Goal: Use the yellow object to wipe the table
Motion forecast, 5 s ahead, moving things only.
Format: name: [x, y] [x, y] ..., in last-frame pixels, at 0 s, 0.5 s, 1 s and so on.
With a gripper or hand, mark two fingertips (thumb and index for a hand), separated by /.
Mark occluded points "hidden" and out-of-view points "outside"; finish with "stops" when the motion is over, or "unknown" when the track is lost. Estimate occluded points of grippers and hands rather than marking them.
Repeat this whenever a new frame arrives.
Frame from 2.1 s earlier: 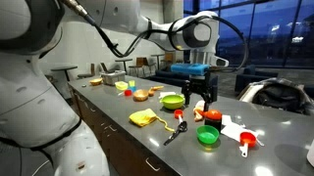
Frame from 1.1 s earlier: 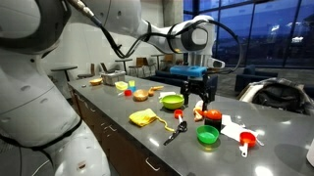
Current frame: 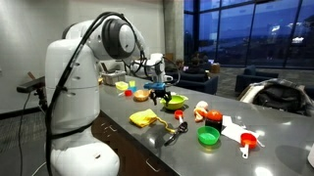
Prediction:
gripper: [167, 106]/[156, 105] [168, 106]/[158, 104] [168, 107]/[157, 106] [161, 109]/[151, 108] [153, 105]/[143, 105] [154, 105]/[144, 105] [153, 108]/[144, 107] [152, 116]/[146, 114] [151, 115]/[148, 114] [151, 115]/[149, 115] [153, 118]/[152, 117]

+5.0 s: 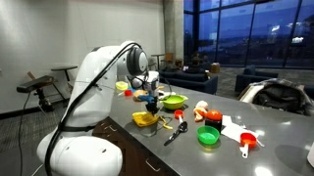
yellow knitted cloth: [147, 119] [150, 125] [150, 125] [149, 124] [148, 123] [148, 122] [147, 122] [147, 121] stops
gripper: [153, 118]/[152, 117] [157, 124]/[156, 123] [157, 124]/[156, 124] [155, 121]/[153, 121] [156, 121]/[154, 121] [158, 121]/[154, 121] [157, 118]/[149, 118] [152, 116]/[149, 116] stops

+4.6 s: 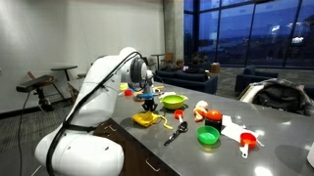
yellow knitted cloth: [146, 119] [146, 119] [147, 119] [154, 120] [162, 122] [167, 124] [169, 126] [170, 126] [170, 126] [171, 128] [173, 135]
black serving spoon: [177, 132] [177, 132] [177, 132] [177, 132] [177, 133] [178, 134] [180, 135] [180, 136] [180, 136] [181, 138] [185, 146]
human hand: outside outside outside outside outside [10, 135]/[8, 140] [16, 135]/[13, 139] [18, 137]/[15, 141] [18, 137]/[16, 141] [18, 137]/[16, 141] outside
gripper: [152, 116]/[150, 116] [152, 116]/[150, 116] [152, 115]/[150, 115] [160, 117]/[158, 117] [170, 120]/[168, 119] [177, 123]/[176, 123] [180, 127]/[179, 126] [180, 127]/[179, 127] [180, 128]/[179, 127] [180, 129]/[179, 128] [180, 133]/[180, 132]

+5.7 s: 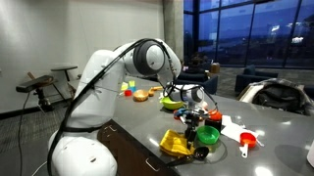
yellow knitted cloth: [176, 144] [178, 148] [179, 149] stops
black serving spoon: [191, 157] [194, 162] [196, 164] stops
gripper: [188, 149]/[187, 149] [191, 153]/[190, 153] [192, 155]/[191, 154] [195, 155]/[191, 153] [198, 152]/[192, 148] [198, 140]/[192, 136] [193, 128]/[187, 125] [180, 120]/[177, 116] [180, 133]/[172, 127] [182, 140]/[171, 133] [183, 139]/[171, 133]

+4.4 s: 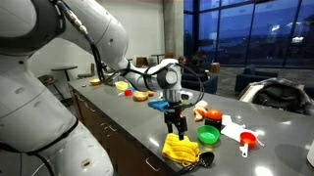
yellow knitted cloth: [181, 150] [181, 150] [181, 150] [181, 150] [181, 150] [181, 149] [181, 149] [184, 145] [184, 139] [184, 133] [184, 128]
human hand: outside outside outside [4, 143]/[2, 148] [4, 144]/[1, 149] [3, 139]/[1, 144] [3, 133]/[1, 138] [3, 132]/[1, 137] outside [2, 127]/[3, 134] [8, 126]/[9, 133]
gripper: [182, 140]/[171, 133] [183, 139]/[171, 133] [187, 140]/[171, 134] [187, 146]/[172, 140] [182, 148]/[176, 146] [181, 147]/[180, 147] [182, 148]/[182, 148] [186, 145]/[186, 145] [186, 138]/[185, 137] [185, 132]/[185, 132] [185, 127]/[185, 127]

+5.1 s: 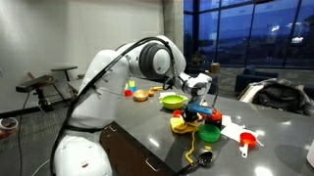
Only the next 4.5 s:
yellow knitted cloth: [184, 127] [185, 124] [186, 120] stops
human hand: [10, 125]/[12, 132] [15, 122]/[18, 127] [7, 146]/[5, 151] [19, 142]/[16, 146] [25, 140]/[22, 145] [26, 140]/[23, 145] [27, 140]/[24, 144] [28, 141]/[25, 145] [27, 143]/[24, 148] [25, 144]/[22, 149]
gripper: [185, 126]/[185, 125] [186, 122]/[186, 122] [186, 119]/[186, 118] [190, 116]/[187, 116] [203, 105]/[193, 104] [210, 97]/[197, 97] [213, 89]/[200, 89] [205, 83]/[193, 83] [191, 81]/[179, 80] [178, 84]/[167, 82]

